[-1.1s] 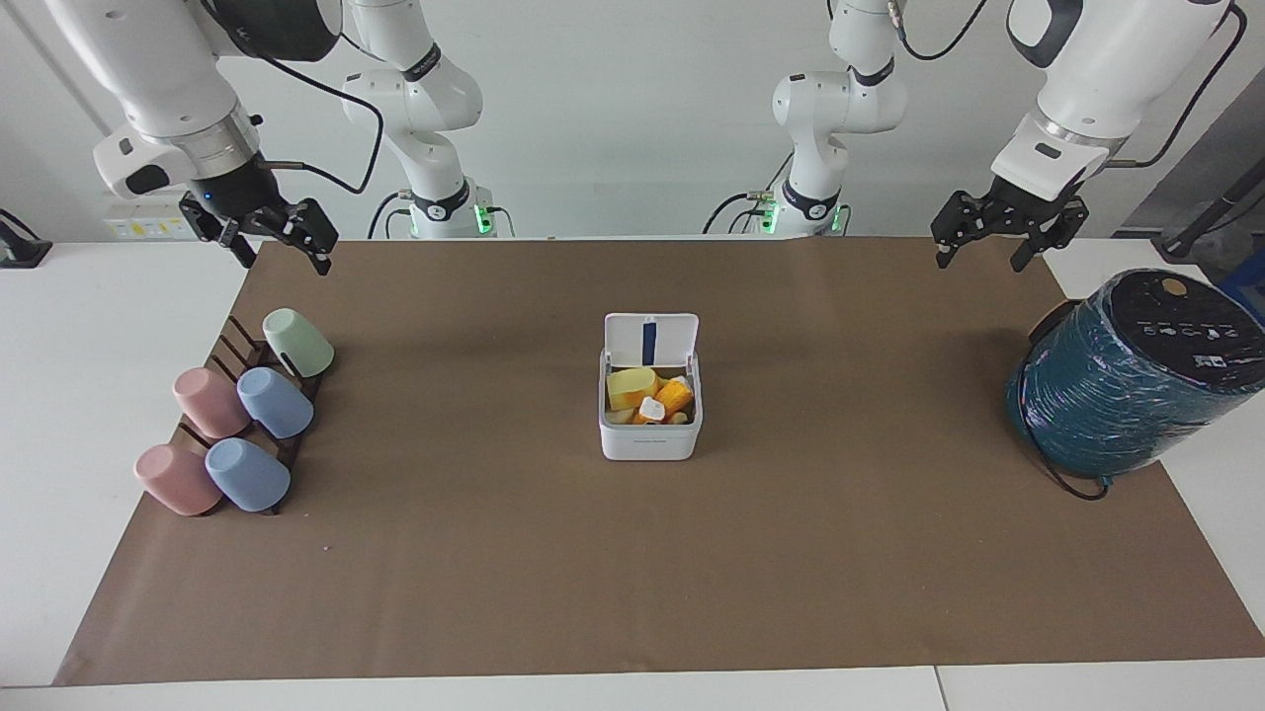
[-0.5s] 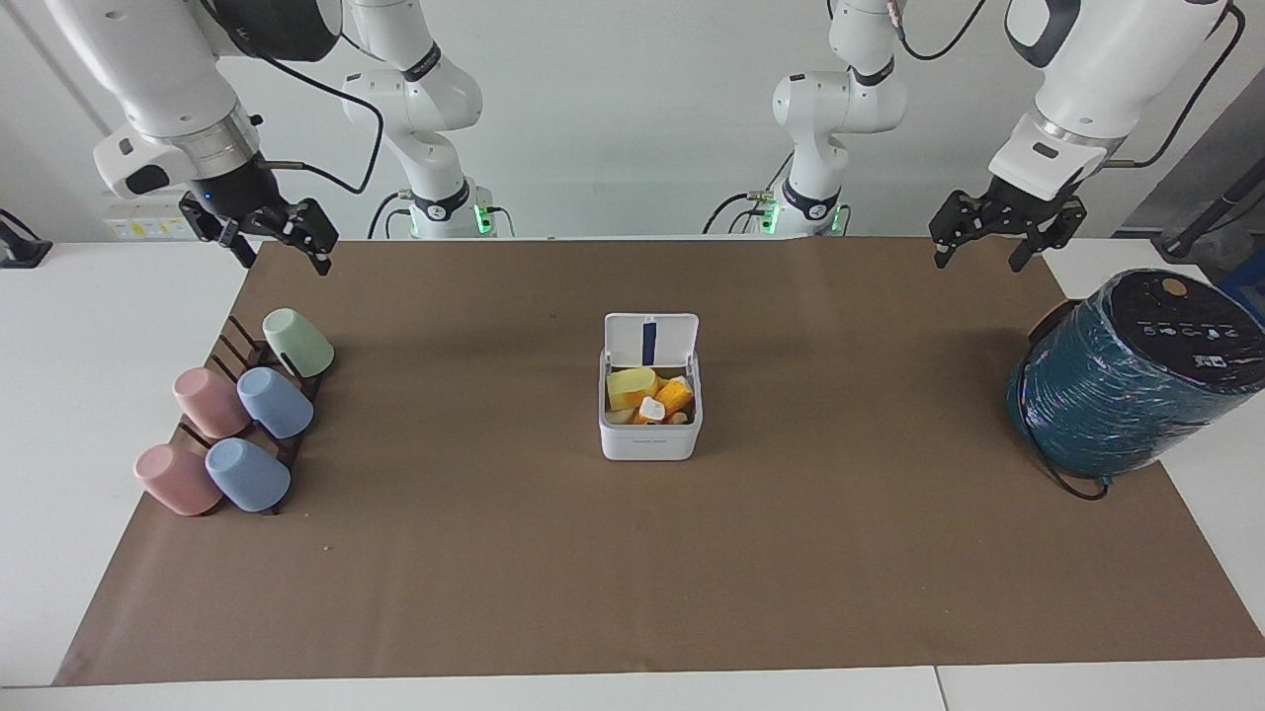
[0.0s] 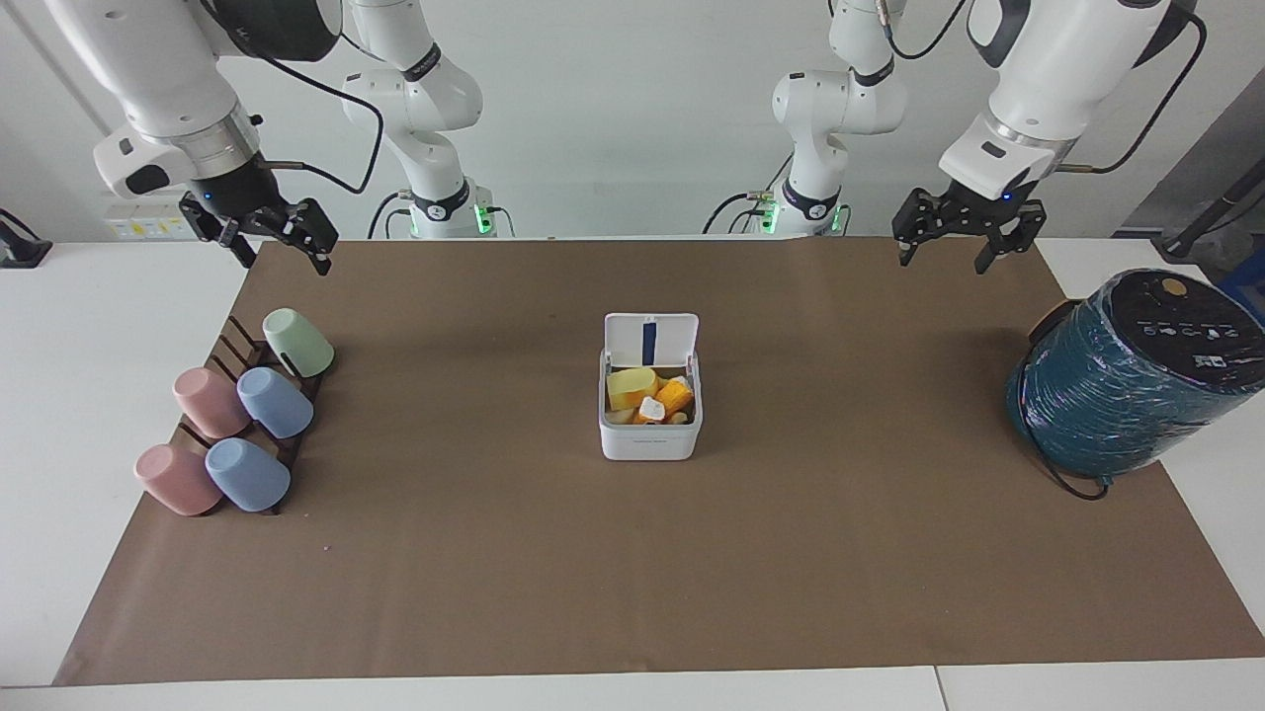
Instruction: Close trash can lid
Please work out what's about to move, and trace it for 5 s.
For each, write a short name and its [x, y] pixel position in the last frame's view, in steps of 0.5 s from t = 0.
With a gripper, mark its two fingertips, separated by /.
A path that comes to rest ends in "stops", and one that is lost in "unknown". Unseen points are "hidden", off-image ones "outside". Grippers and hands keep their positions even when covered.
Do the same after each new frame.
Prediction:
white trash can lid: [650, 340] [650, 340] [650, 340] [650, 340] [650, 340] [650, 344] [650, 365] [648, 385] stops
robot's left gripper: [910, 261]/[980, 267] [808, 270]/[855, 278] [729, 266]/[730, 266] [660, 285]/[661, 286] [646, 327]/[647, 327] [650, 357]/[651, 357] [640, 395]/[641, 395] [639, 402]/[639, 402] [647, 378]/[653, 379] [710, 335]/[743, 338] [791, 321]/[854, 323]

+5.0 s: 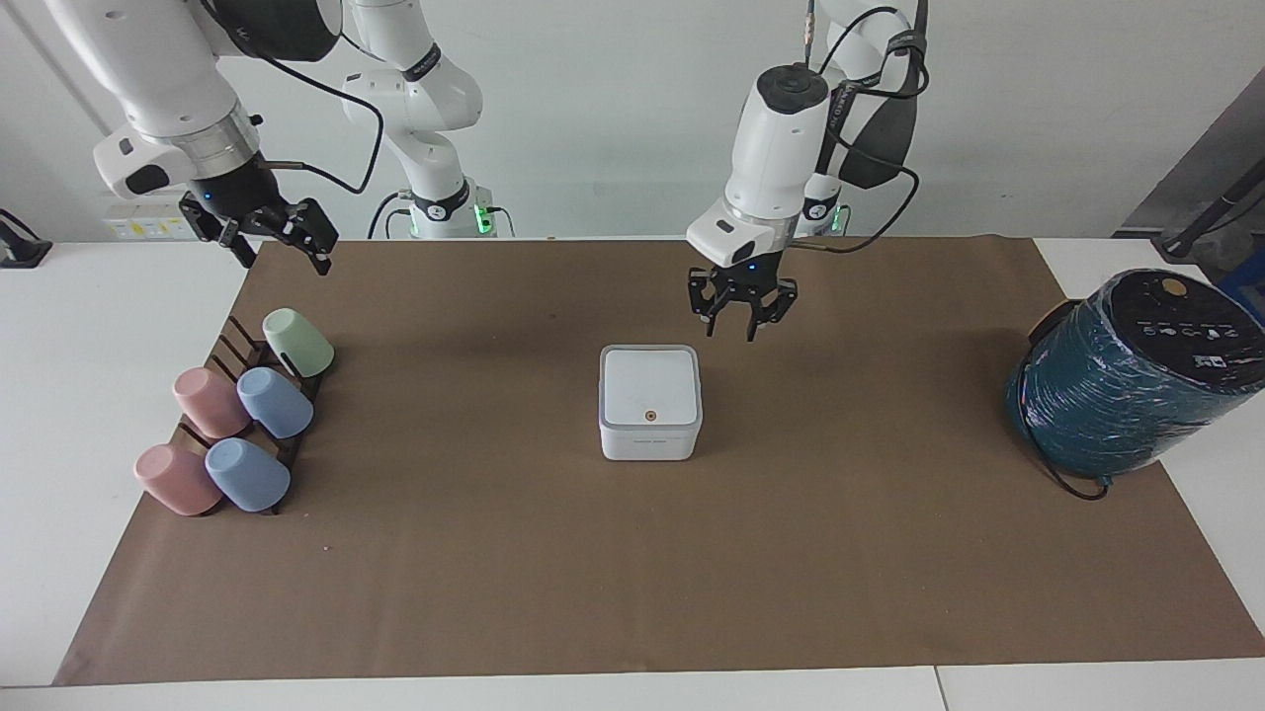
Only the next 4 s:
robot's left gripper: [783, 323]/[846, 326] [872, 307]/[935, 304] [956, 275]/[1023, 272] [999, 259]/[1069, 256] [988, 258]/[1058, 256] [976, 254]/[1046, 253] [958, 245]/[1027, 246] stops

